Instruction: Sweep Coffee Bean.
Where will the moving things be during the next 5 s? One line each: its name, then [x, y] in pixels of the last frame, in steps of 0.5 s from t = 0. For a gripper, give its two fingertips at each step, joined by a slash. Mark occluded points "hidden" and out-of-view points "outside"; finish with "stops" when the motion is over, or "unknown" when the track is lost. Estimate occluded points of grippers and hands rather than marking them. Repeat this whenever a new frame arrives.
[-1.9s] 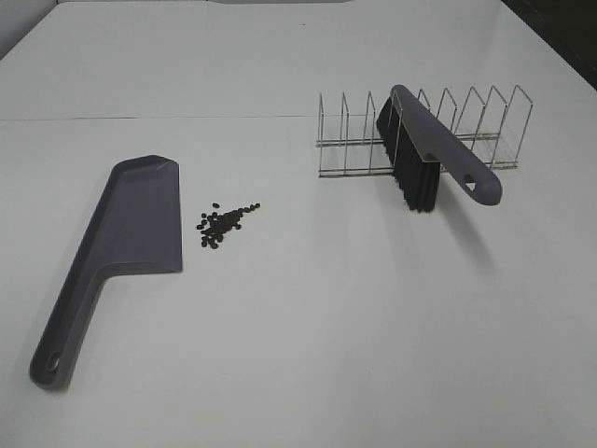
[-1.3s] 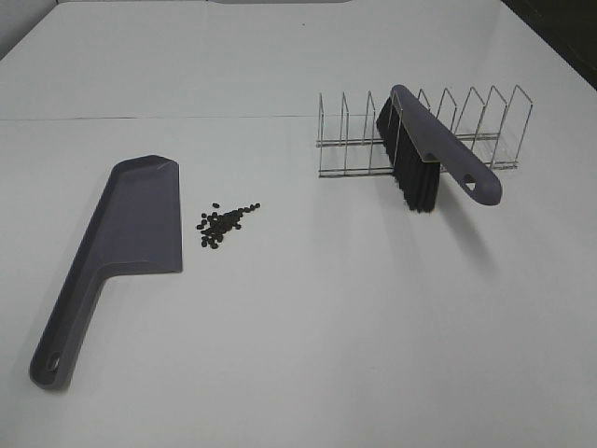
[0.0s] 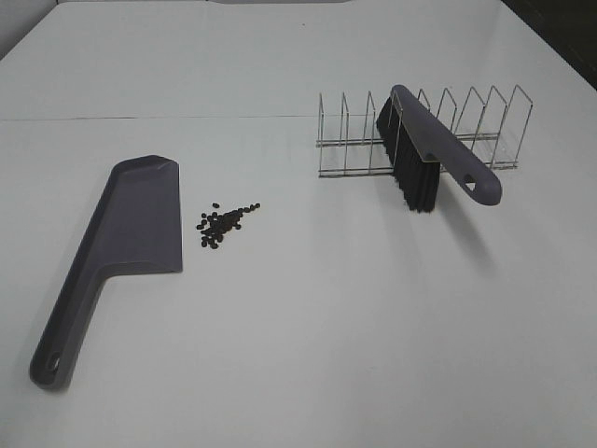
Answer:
left gripper: outside outside outside outside outside outside outside [0, 278]/[71, 271] [24, 295]/[102, 286] [42, 303]/[112, 297] [49, 299]/[86, 302]

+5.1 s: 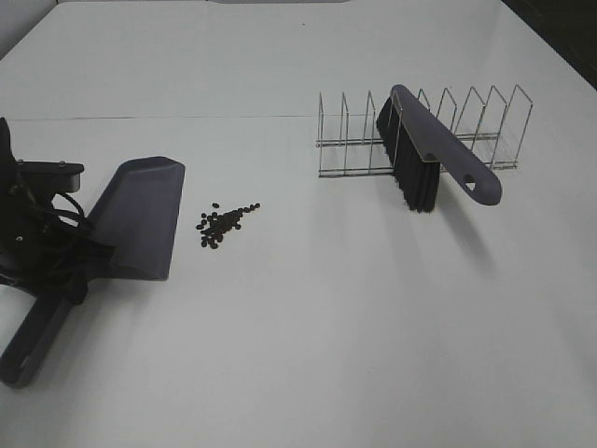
gray dustpan: [106, 251] [97, 254] [97, 254] [96, 254] [95, 252] stops
gray brush with black bristles: [430, 151] [430, 151] [430, 151] [430, 151] [430, 151] [430, 151] [430, 151] [434, 144] [449, 100] [462, 63] [450, 147]
left gripper: [50, 298]/[78, 303] [38, 300]/[65, 307] [37, 300]/[64, 306] [37, 299]/[63, 306] [35, 299]/[62, 305] [35, 299]/[62, 305] [35, 299]/[62, 305] [35, 298]/[61, 305] [33, 297]/[58, 305] [29, 295]/[53, 303] [26, 294]/[50, 303]
right gripper: outside outside outside [482, 37]/[559, 32] [422, 92]/[484, 87] [403, 141]/[457, 137] [409, 155]/[451, 149] [414, 148]/[441, 143] [426, 106]/[456, 100] [436, 69]/[467, 62] [413, 154]/[446, 145]

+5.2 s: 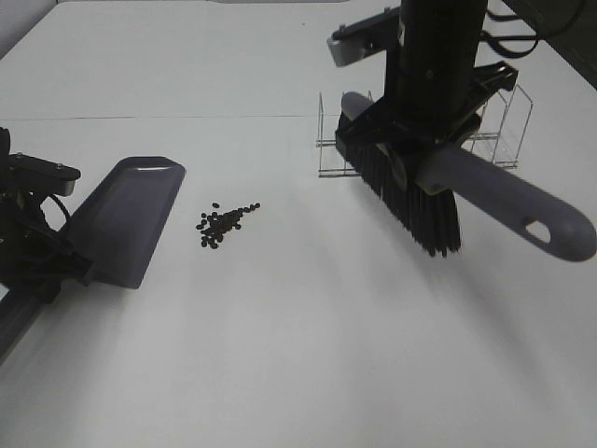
gray brush with black bristles: [445, 181] [391, 214] [273, 234] [228, 249] [180, 259] [153, 237] [150, 192] [208, 156] [350, 144] [510, 243] [495, 230]
pile of coffee beans: [222, 224] [222, 224] [220, 225] hidden hidden hidden [99, 247] [97, 246] [91, 243] stops
left gripper: [24, 293]/[49, 302] [23, 294]/[48, 303] [23, 294]/[48, 303] [27, 299]/[52, 309] [32, 305]/[58, 315] [32, 305]/[58, 315] [34, 306]/[60, 315] [36, 307]/[63, 315] stops
right gripper: [404, 189]/[437, 178] [360, 224]/[384, 212] [252, 243]/[277, 231] [203, 262]/[232, 250] [149, 269]/[183, 259] [129, 250]/[164, 239] [126, 205]/[161, 193] [183, 172]/[217, 159] [321, 155]/[356, 143] [487, 256]/[525, 245] [467, 233]/[502, 226]

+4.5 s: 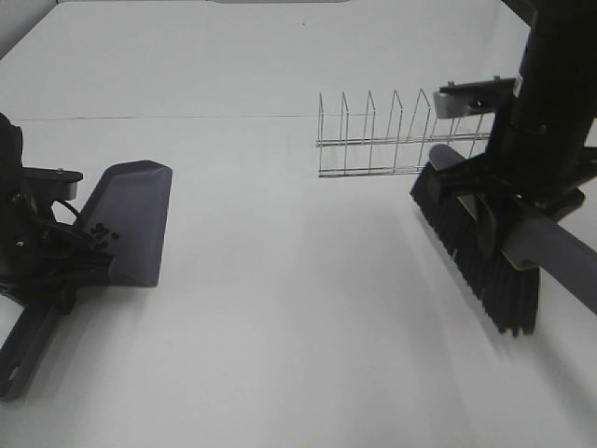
gray brush with black bristles: [511, 244] [496, 231] [467, 217] [453, 188] [470, 201] [493, 235] [462, 252] [437, 197] [430, 177] [423, 160] [418, 145]
right gripper: [489, 258]/[526, 246] [468, 234]/[504, 227] [444, 211]/[476, 207] [433, 186]/[464, 182] [445, 200]/[479, 195] [464, 231]/[500, 226] [443, 239]/[475, 234] [418, 198]/[448, 192] [410, 179]/[440, 174] [405, 162]/[434, 158] [393, 148]/[431, 145]

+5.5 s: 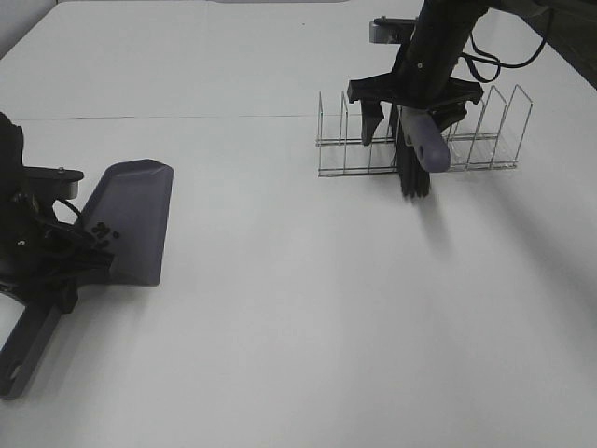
gray dustpan: [96, 258] [97, 256] [110, 224] [123, 196] [132, 211] [135, 222] stops
gray brush with black bristles: [415, 134] [425, 146] stops
pile of coffee beans: [91, 243] [92, 241] [105, 214] [118, 189] [126, 207] [129, 221] stops
left gripper: [39, 308]/[68, 313] [40, 306]/[69, 311] [57, 275]/[87, 278] [73, 246]/[104, 249] [77, 260]/[121, 262] [57, 253]/[132, 253] [26, 190]/[98, 192] [0, 105]/[41, 108] outside outside outside
right gripper: [367, 146]/[435, 138] [375, 88]/[440, 86] [386, 68]/[454, 64] [397, 50]/[467, 43] [397, 50]/[467, 44] [397, 44]/[467, 38] [412, 28]/[485, 23] [472, 19]/[549, 13] [540, 60]/[595, 55] [588, 133]/[595, 129] outside

